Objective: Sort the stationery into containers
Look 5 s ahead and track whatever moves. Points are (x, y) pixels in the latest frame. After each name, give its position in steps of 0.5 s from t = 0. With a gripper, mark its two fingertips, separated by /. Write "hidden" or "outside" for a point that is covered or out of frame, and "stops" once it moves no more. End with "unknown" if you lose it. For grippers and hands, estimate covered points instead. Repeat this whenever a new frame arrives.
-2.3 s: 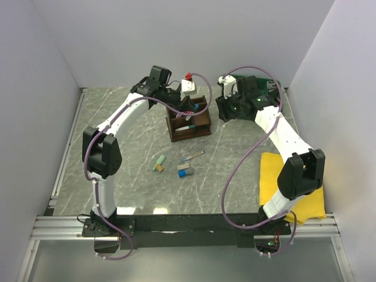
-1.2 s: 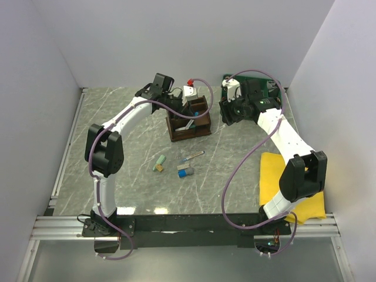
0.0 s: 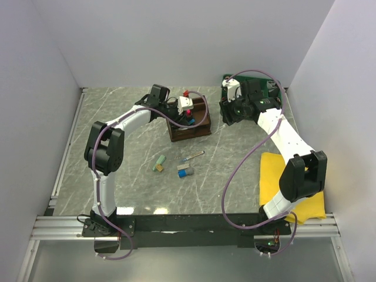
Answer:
slim pen with pale blue cap: (193, 156) (193, 156) (193, 156) (193, 156) (193, 156) (193, 156) (188, 136) (181, 120) (176, 111) (174, 108) (173, 109)
robot's left gripper: (188, 119)/(189, 125) (179, 106)/(181, 113) (124, 117)/(134, 116) (123, 117)/(137, 117) (123, 120)/(137, 119) (123, 120)/(137, 119) (125, 120)/(138, 118) (135, 106)/(146, 105) (156, 96)/(160, 96) (165, 94)/(170, 94) (168, 91)/(173, 92)
robot's right gripper: (224, 120)/(232, 115) (222, 124)/(229, 118) (194, 142)/(193, 136) (187, 158)/(185, 151) (185, 160)/(182, 154) (183, 161)/(181, 157) (174, 145)/(174, 145) (178, 112)/(178, 112) (171, 99)/(171, 99) stops

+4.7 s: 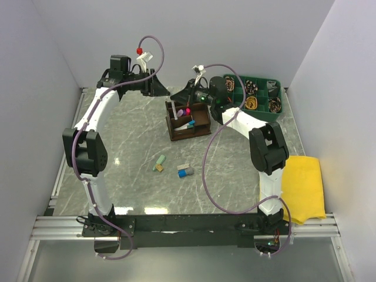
slim pen with pale blue cap: (174, 109) (173, 110) (173, 110) (172, 110) (177, 115) (179, 119) hidden hidden hidden hidden hidden
robot's left gripper: (166, 93)/(170, 94) (169, 91)/(173, 92) (169, 92)/(173, 94) (173, 94)/(174, 94) (175, 99)/(175, 99) (188, 109)/(188, 109) (185, 114)/(186, 118) (184, 103)/(187, 113) (145, 118)/(154, 128) (133, 146)/(144, 149) (122, 142)/(134, 143)
robot's right gripper: (171, 97)/(171, 97) (170, 98)/(170, 98) (170, 98)/(170, 98) (170, 99)/(171, 99) (188, 105)/(195, 100) (202, 119)/(211, 109) (204, 121)/(214, 111) (206, 121)/(217, 110) (191, 147)/(194, 129) (188, 153)/(187, 137) (183, 173)/(177, 157)

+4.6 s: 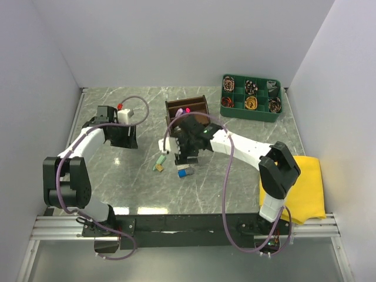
blue and grey glue stick: (186, 172) hidden hidden hidden (184, 143) (189, 120) (201, 104) (201, 106) (196, 108) (195, 109) hidden
robot's left gripper: (127, 146)/(138, 147) (122, 141)/(133, 142) (122, 141)/(133, 142) (122, 143)/(134, 143) (127, 138)/(136, 139) (132, 122)/(139, 124) (147, 117)/(154, 119) (150, 113)/(156, 115) (149, 109)/(155, 111) (149, 110)/(155, 112) (152, 111)/(158, 113)
robot's right gripper: (186, 162)/(183, 146) (182, 177)/(176, 162) (180, 177)/(175, 166) (179, 174)/(177, 170) (171, 149)/(172, 145) (183, 115)/(187, 112) (200, 98)/(205, 97) (199, 101)/(204, 100) (192, 105)/(197, 103) (190, 107)/(201, 104) (190, 108)/(204, 105)

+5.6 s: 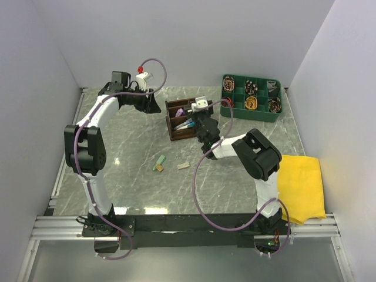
beige rectangular eraser: (183, 166) (183, 166) (183, 166) (183, 166) (183, 166) (183, 166) (183, 166) (184, 164) (190, 134) (196, 133) (197, 132)
robot's left gripper: (155, 108)/(161, 111) (148, 112)/(157, 118) (145, 148)/(152, 154) (132, 143)/(141, 147) (131, 141)/(140, 144) (130, 138)/(139, 141) (130, 137)/(139, 140) (130, 135)/(140, 138) (136, 108)/(145, 111) (138, 99)/(146, 101) (137, 100)/(145, 102)
robot's right gripper: (190, 100)/(204, 97) (219, 56)/(243, 56) (200, 141)/(206, 127) (194, 164)/(190, 152) (190, 164)/(185, 156) (186, 166)/(183, 159) (188, 168)/(185, 161) (186, 165)/(186, 164) (195, 138)/(195, 138) (201, 136)/(202, 135) (200, 135)/(202, 134)

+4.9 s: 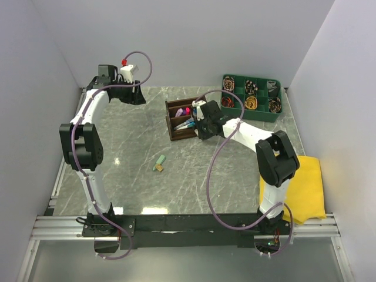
robot's left gripper: (137, 100)/(146, 102) (134, 100)/(143, 102) (134, 102)/(143, 104) (134, 104)/(143, 106) (136, 110)/(144, 111) (135, 109)/(144, 111) (137, 113)/(145, 114) (137, 114)/(146, 115) stops
robot's right gripper: (201, 136)/(202, 136) (199, 131)/(201, 130) (198, 132)/(200, 132) (196, 131)/(200, 131) (193, 131)/(199, 130) (196, 133)/(202, 131) (199, 135)/(204, 134) (196, 140)/(202, 138) stops

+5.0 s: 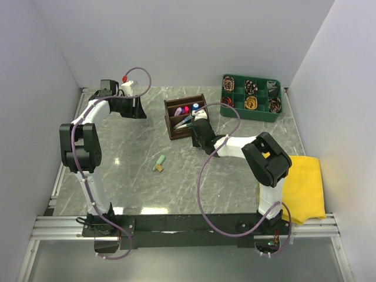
robot's right gripper: (194, 139)/(197, 138) (196, 138)/(196, 138) (195, 138)/(197, 138) (195, 138)/(196, 138) (196, 138)/(196, 138) (197, 134)/(197, 134) (193, 136)/(199, 135) (196, 138)/(199, 137) (197, 135)/(200, 135) (198, 128)/(201, 127) (194, 131)/(200, 130)

